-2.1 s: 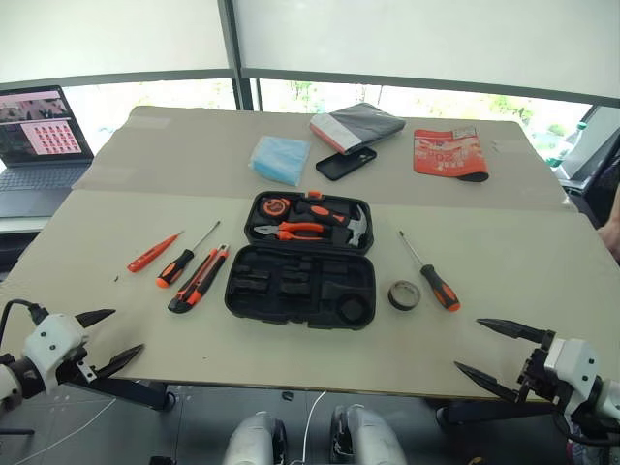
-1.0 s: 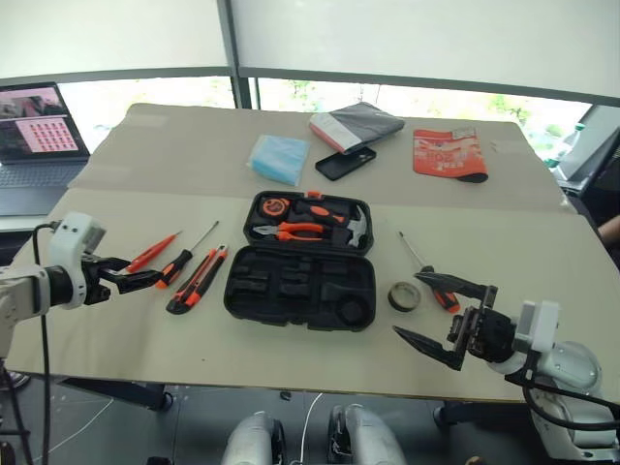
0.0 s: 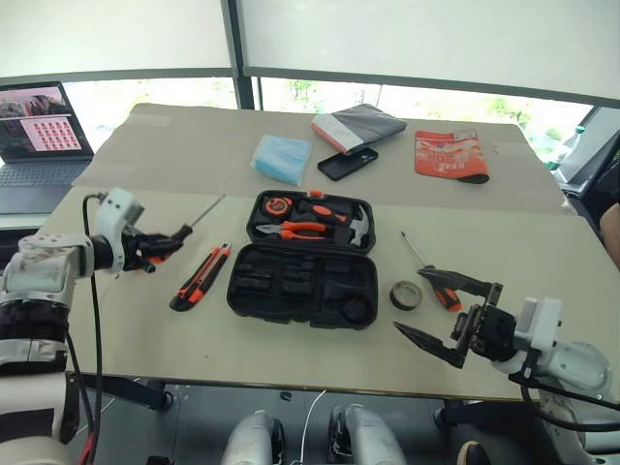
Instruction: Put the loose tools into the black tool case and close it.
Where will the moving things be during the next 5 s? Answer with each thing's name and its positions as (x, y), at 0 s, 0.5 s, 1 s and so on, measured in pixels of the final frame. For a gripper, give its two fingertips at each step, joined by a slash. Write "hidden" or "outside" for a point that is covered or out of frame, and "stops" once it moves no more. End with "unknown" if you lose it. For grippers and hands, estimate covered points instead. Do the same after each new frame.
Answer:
black and orange flathead screwdriver: (181, 234) (283, 252) (291, 254) (295, 258) stops
black and orange Phillips screwdriver: (436, 279) (436, 279) (436, 279) (436, 279) (436, 279) (436, 279) (436, 279) (436, 279) (437, 278) (422, 266) (328, 255)
left gripper: (174, 238)/(184, 244) (263, 248)/(267, 259) (280, 248)/(280, 260) (289, 243)/(288, 257) (299, 225)/(297, 246) (308, 257)/(307, 264) (289, 233)/(292, 262) (239, 264)/(246, 311) (275, 253)/(282, 306) (265, 259)/(274, 310) (220, 274)/(236, 316)
right gripper: (417, 271)/(392, 322) (449, 248)/(423, 294) (440, 250)/(414, 294) (431, 256)/(406, 300) (421, 267)/(397, 311) (421, 266)/(397, 310) (514, 310)/(476, 332) (516, 294)/(476, 312) (464, 282)/(434, 297) (440, 271)/(425, 281) (348, 248)/(348, 266)

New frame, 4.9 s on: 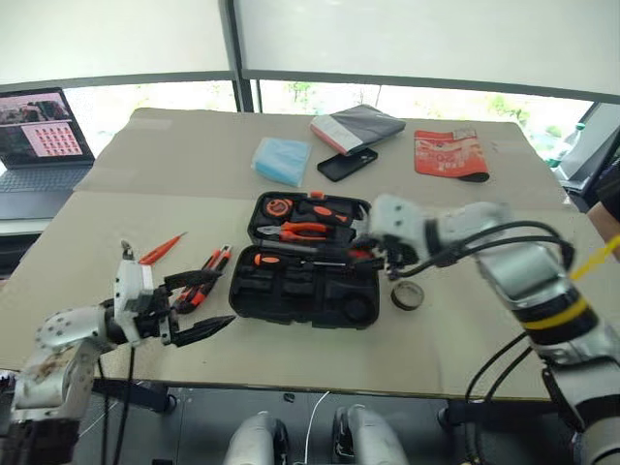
black and orange Phillips screwdriver: (327, 252) (329, 269) (328, 272) (327, 274) (327, 275) (327, 276) (333, 277) stops
orange voltage tester pen: (156, 253) (156, 253) (156, 253) (156, 253) (156, 253) (156, 253) (156, 253) (156, 253) (161, 251) (217, 237) (264, 268)
left gripper: (222, 274)/(236, 316) (214, 274)/(233, 315) (208, 273)/(227, 312) (197, 267)/(219, 304) (168, 259)/(198, 291) (111, 258)/(152, 278) (53, 292)/(96, 297) (111, 262)/(146, 269) (150, 247)/(169, 255) (214, 231)/(219, 243) (263, 261)/(259, 275)
right gripper: (349, 245)/(349, 264) (344, 262)/(344, 278) (337, 243)/(335, 267) (325, 243)/(316, 262) (325, 256)/(317, 269) (338, 260)/(332, 277) (388, 266)/(373, 305) (379, 239)/(362, 288) (374, 242)/(357, 292) (396, 257)/(378, 305) (403, 267)/(387, 314)

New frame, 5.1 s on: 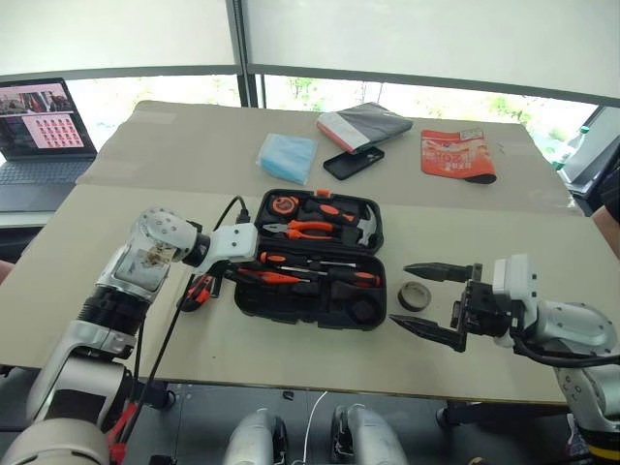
orange voltage tester pen: (272, 277) (286, 276) stops
orange and black utility knife: (201, 280) (201, 280) (201, 280) (201, 280) (201, 280) (201, 280) (201, 280) (202, 280) (204, 273) (199, 249) (262, 273)
left gripper: (271, 269)/(266, 284) (282, 268)/(280, 284) (279, 269)/(276, 286) (287, 268)/(283, 282) (292, 271)/(290, 276) (248, 255)/(251, 267) (190, 253)/(203, 271) (120, 292)/(152, 308) (201, 263)/(229, 277) (199, 240)/(216, 258) (261, 265)/(265, 287)
right gripper: (403, 268)/(388, 316) (398, 266)/(382, 311) (394, 263)/(377, 308) (390, 265)/(373, 310) (388, 267)/(373, 312) (399, 262)/(382, 308) (406, 259)/(390, 306) (398, 263)/(384, 312) (373, 251)/(361, 305) (380, 254)/(368, 307) (401, 259)/(389, 311)

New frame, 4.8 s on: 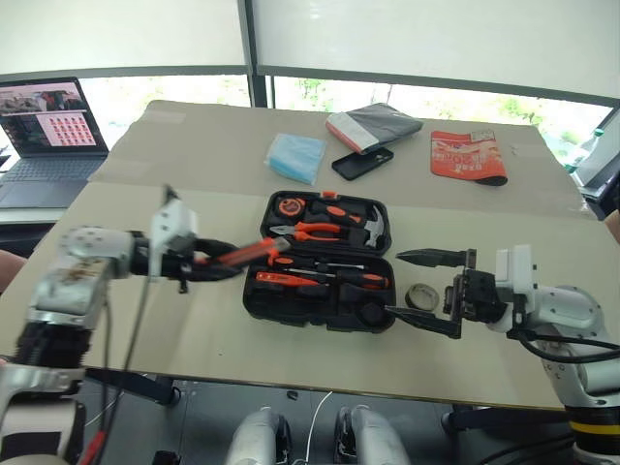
orange and black utility knife: (238, 257) (297, 297) (296, 300) (298, 305) stops
roll of black tape: (410, 295) (410, 295) (410, 295) (410, 295) (410, 295) (410, 295) (410, 295) (410, 295) (415, 297) (401, 294) (373, 298)
left gripper: (238, 248)/(243, 271) (295, 291)/(297, 311) (296, 293)/(295, 313) (314, 262)/(312, 287) (316, 284)/(313, 295) (312, 296)/(310, 303) (278, 256)/(284, 286) (262, 258)/(266, 304) (273, 265)/(276, 315) (281, 270)/(284, 319) (272, 272)/(275, 314)
right gripper: (395, 256)/(384, 308) (409, 264)/(396, 315) (408, 266)/(393, 316) (402, 265)/(387, 311) (401, 271)/(386, 316) (408, 262)/(390, 305) (473, 299)/(446, 336) (445, 294)/(434, 339) (420, 298)/(414, 326) (400, 299)/(394, 314) (378, 296)/(371, 308)

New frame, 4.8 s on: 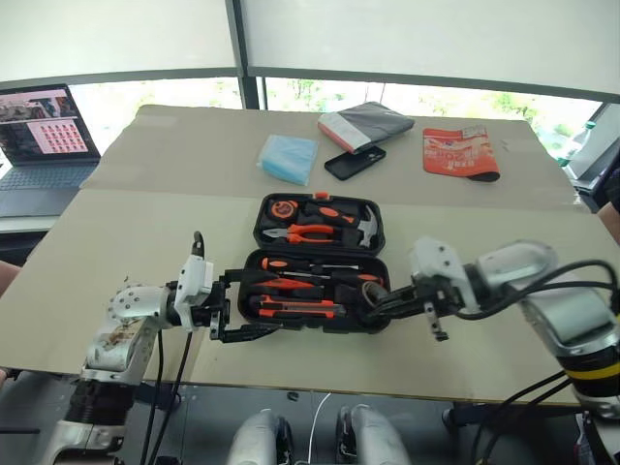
black and orange flathead screwdriver: (297, 262) (297, 262) (297, 262) (297, 262) (300, 279) (305, 295) (308, 304) (308, 304) (307, 299) (306, 285) (304, 274)
black and orange Phillips screwdriver: (334, 277) (334, 277) (334, 277) (334, 277) (340, 296) (346, 313) (350, 323) (350, 323) (349, 316) (346, 300) (344, 287)
orange voltage tester pen: (283, 280) (283, 280) (283, 280) (283, 280) (281, 299) (284, 317) (287, 326) (287, 326) (287, 320) (287, 305) (287, 294)
orange and black utility knife: (296, 309) (296, 309) (296, 309) (296, 309) (295, 327) (299, 346) (302, 357) (302, 357) (302, 350) (302, 332) (302, 318)
roll of black tape: (374, 295) (371, 301) (368, 306) (365, 310) (370, 333) (378, 353) (384, 364) (384, 364) (382, 356) (379, 336) (377, 320)
black plastic tool case: (316, 264) (316, 264) (316, 264) (316, 264) (317, 281) (322, 298) (325, 307) (325, 307) (325, 301) (325, 287) (321, 286)
left gripper: (280, 276)/(283, 325) (260, 265)/(263, 298) (239, 254)/(243, 270) (231, 244)/(234, 247) (254, 258)/(255, 262) (243, 270)/(247, 278) (244, 269)/(248, 278) (268, 257)/(268, 263) (270, 255)/(270, 260) (258, 249)/(259, 255) (238, 254)/(243, 265)
right gripper: (375, 302)/(367, 315) (382, 287)/(376, 297) (389, 272)/(385, 278) (386, 258)/(383, 262) (381, 273)/(379, 277) (400, 279)/(395, 290) (406, 274)/(400, 286) (389, 267)/(389, 272) (387, 266)/(386, 271) (391, 256)/(390, 262) (405, 258)/(401, 271)

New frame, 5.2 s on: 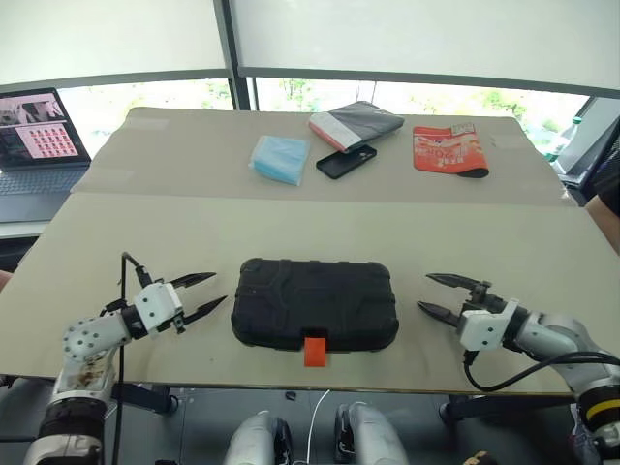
black plastic tool case: (315, 305) (324, 306) (325, 305) (318, 284) (322, 282) (318, 282) (314, 284) (313, 284) stops
left gripper: (217, 273)/(228, 295) (232, 252)/(233, 257) (278, 254)/(280, 259) (268, 263)/(269, 269) (289, 246)/(289, 251) (331, 261)/(331, 266) (338, 266)/(338, 271) stops
right gripper: (425, 275)/(417, 302) (426, 353)/(423, 364) (368, 357)/(367, 360) (370, 299)/(368, 303) (385, 307)/(383, 310) (381, 307)/(380, 310) (368, 299)/(367, 302) (357, 304)/(356, 307) (349, 309)/(348, 313) (351, 307)/(350, 310) (353, 305)/(352, 308)

